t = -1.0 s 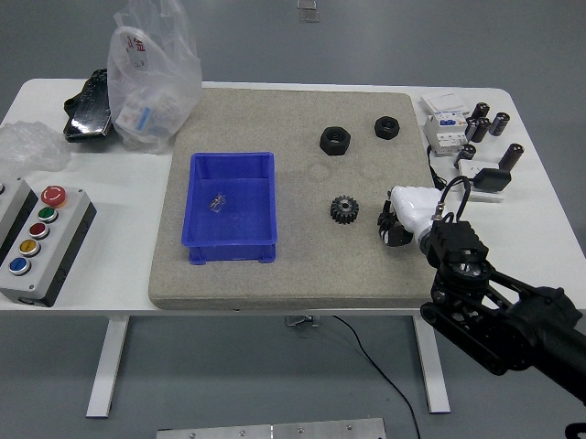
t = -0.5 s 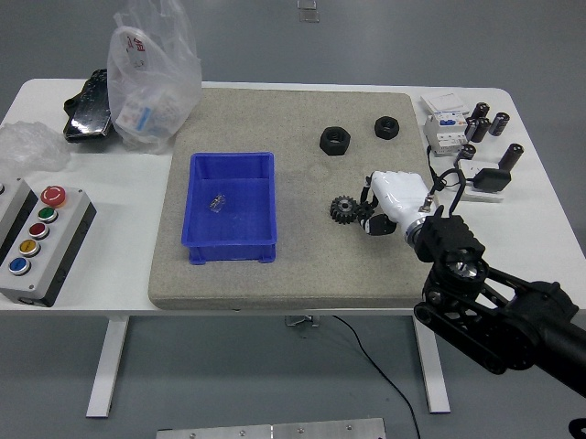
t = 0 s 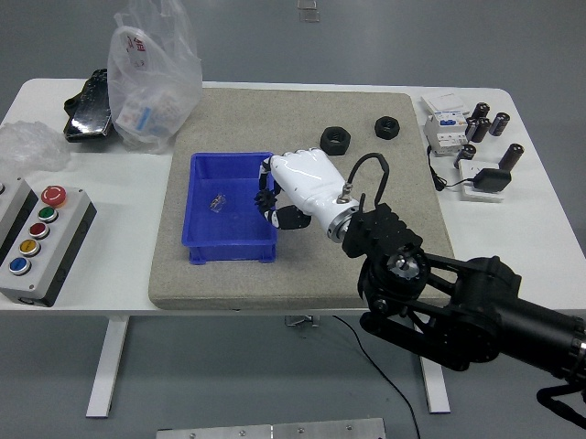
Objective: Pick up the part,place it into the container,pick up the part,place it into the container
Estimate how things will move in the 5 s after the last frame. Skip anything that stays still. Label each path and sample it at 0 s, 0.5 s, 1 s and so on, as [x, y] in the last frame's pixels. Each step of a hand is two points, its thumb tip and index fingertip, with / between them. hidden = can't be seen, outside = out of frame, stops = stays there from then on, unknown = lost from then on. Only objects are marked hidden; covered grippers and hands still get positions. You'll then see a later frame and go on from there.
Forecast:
small black gear: [265, 199] [254, 230] [257, 230] [257, 230] [257, 230] [257, 230] hidden hidden hidden hidden [264, 237]
large black gear: hidden [344, 209] [344, 209] [344, 209] [342, 208] [332, 198] [244, 206] [242, 210] [254, 204] [222, 205] [216, 206]
white and black robot hand: [265, 211]/[263, 188] [243, 215]/[238, 188] [293, 179]/[298, 150] [322, 216]/[338, 175] [325, 225]/[343, 189] [320, 211]/[333, 184] [235, 224]/[240, 190] [232, 229]/[236, 194] [243, 221]/[250, 187] [241, 220]/[244, 180] [300, 172]/[313, 136]

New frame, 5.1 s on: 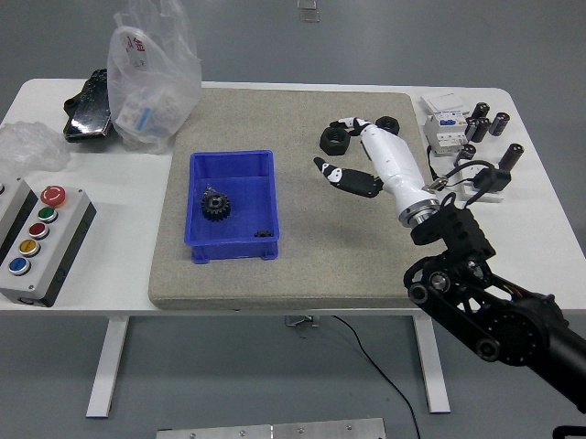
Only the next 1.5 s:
white and black robot hand: [315, 160]/[331, 125] [399, 122]/[412, 101] [446, 121]/[455, 107] [456, 127]/[463, 116]

